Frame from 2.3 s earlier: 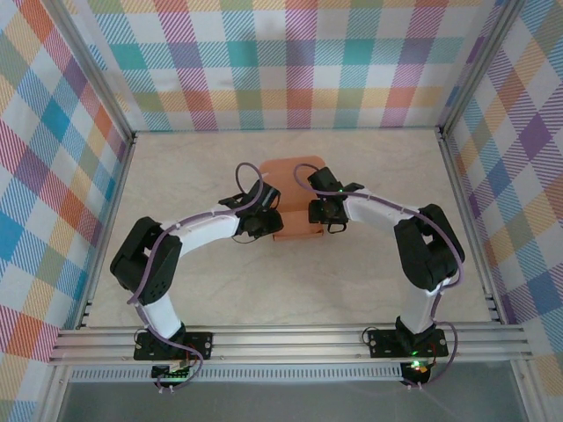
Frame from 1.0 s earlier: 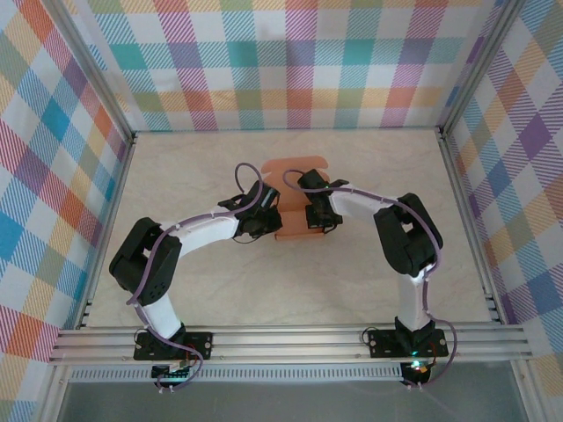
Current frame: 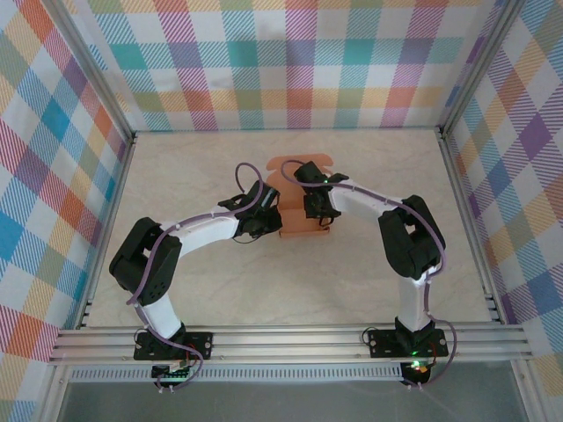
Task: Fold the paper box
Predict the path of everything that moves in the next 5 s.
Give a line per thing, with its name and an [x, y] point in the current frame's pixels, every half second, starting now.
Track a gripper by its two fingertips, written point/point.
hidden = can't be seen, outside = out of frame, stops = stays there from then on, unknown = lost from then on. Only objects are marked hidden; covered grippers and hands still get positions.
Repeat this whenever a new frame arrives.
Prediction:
robot's left gripper: [273, 224]/[275, 223] [273, 224]/[275, 223] [273, 224]/[275, 223] [273, 224]/[275, 223] [272, 226]/[273, 225] [269, 225]/[275, 224] [258, 209]/[278, 208] [247, 161]/[274, 171] [249, 151]/[272, 163] [260, 163]/[277, 171] [264, 161]/[277, 167]
robot's right gripper: [315, 211]/[328, 210] [319, 212]/[326, 211] [325, 211]/[326, 211] [326, 210]/[327, 210] [323, 207]/[335, 206] [319, 208]/[338, 208] [327, 200]/[348, 197] [329, 171]/[345, 164] [330, 160]/[343, 154] [327, 168]/[333, 166] [327, 173]/[330, 172]

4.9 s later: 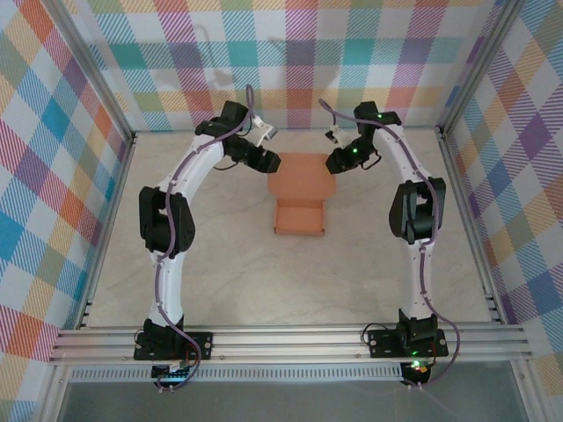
robot's left gripper: [264, 160]/[277, 166] [264, 163]/[277, 169] [266, 166]/[279, 171] [267, 166]/[279, 171] [267, 166]/[279, 171] [268, 167]/[277, 171] [266, 175]/[272, 178] [269, 176]/[271, 176] [271, 175]/[271, 175] [273, 175]/[273, 175] [276, 177]/[276, 177]

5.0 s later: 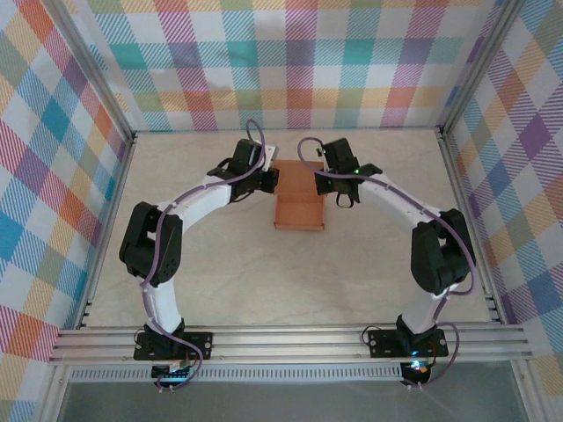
orange paper box: [300, 195] [306, 195] [304, 198] [304, 200] [304, 202] [304, 205] [305, 209] [308, 209] [310, 209] stops
robot's left gripper: [276, 177]/[276, 177] [282, 178]/[282, 178] [282, 180]/[282, 180] [282, 184]/[282, 184] [283, 187]/[283, 187] [283, 189]/[283, 189] [282, 198]/[282, 198] [281, 206]/[281, 206] [284, 211]/[284, 211] [284, 216]/[284, 216] [286, 215]/[286, 215]
robot's right gripper: [325, 178]/[326, 178] [329, 178]/[329, 178] [328, 182]/[328, 182] [327, 188]/[328, 188] [327, 190]/[327, 190] [327, 192]/[327, 192] [327, 198]/[327, 198] [326, 206]/[327, 206] [318, 209]/[329, 208] [316, 220]/[343, 216] [327, 205]/[357, 203]

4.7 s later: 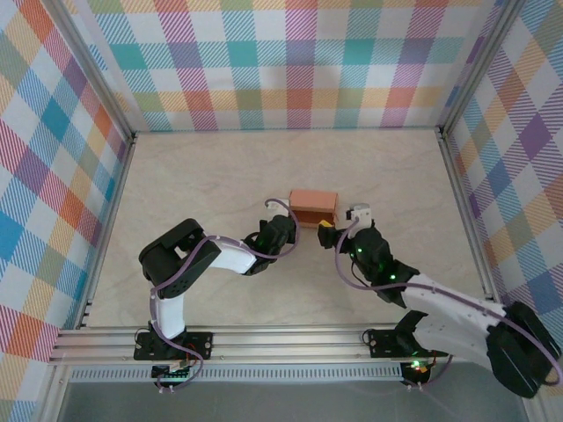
robot's left gripper: [285, 215]/[285, 215] [286, 215]/[286, 215] [285, 216]/[290, 217] [286, 222]/[301, 225] [278, 237]/[296, 244] [259, 195]/[291, 198] [275, 207]/[293, 205] stops
robot's right gripper: [323, 222]/[351, 218] [327, 186]/[358, 191] [327, 201]/[351, 215] [325, 201]/[347, 216] [324, 202]/[347, 217] [325, 204]/[347, 215] [327, 205]/[346, 213] [323, 199]/[344, 208] [326, 196]/[347, 208] [326, 197]/[337, 210] [326, 201]/[331, 209]

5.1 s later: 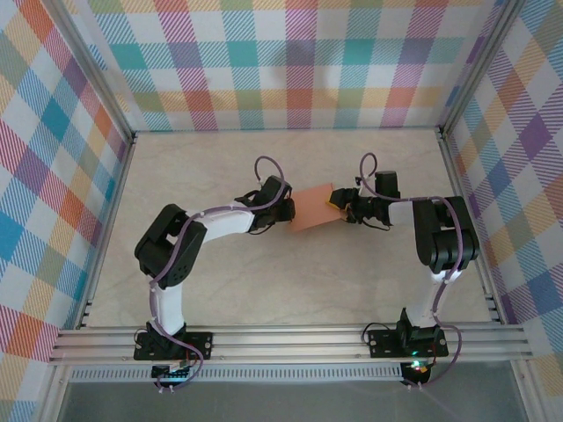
orange paper box: [315, 207] [319, 200] [324, 193] [326, 189] [325, 188] [325, 191] [324, 194] [322, 196] [319, 197] [307, 204] [301, 226]
robot's left gripper: [276, 210]/[289, 208] [258, 200]/[286, 202] [243, 180]/[274, 192] [260, 186]/[279, 212] [289, 195]/[301, 217] [296, 193]/[305, 210] [297, 195]/[304, 207] [300, 200]/[304, 209] [297, 202]/[302, 211] [282, 209]/[290, 219] [276, 237]/[283, 247]
robot's right gripper: [326, 201]/[331, 209] [327, 200]/[331, 208] [337, 189]/[340, 196] [343, 177]/[345, 186] [342, 182]/[344, 192] [342, 185]/[343, 194] [340, 188]/[341, 198] [340, 190]/[341, 199] [341, 182]/[346, 197] [361, 178]/[378, 184] [339, 215]/[356, 204]

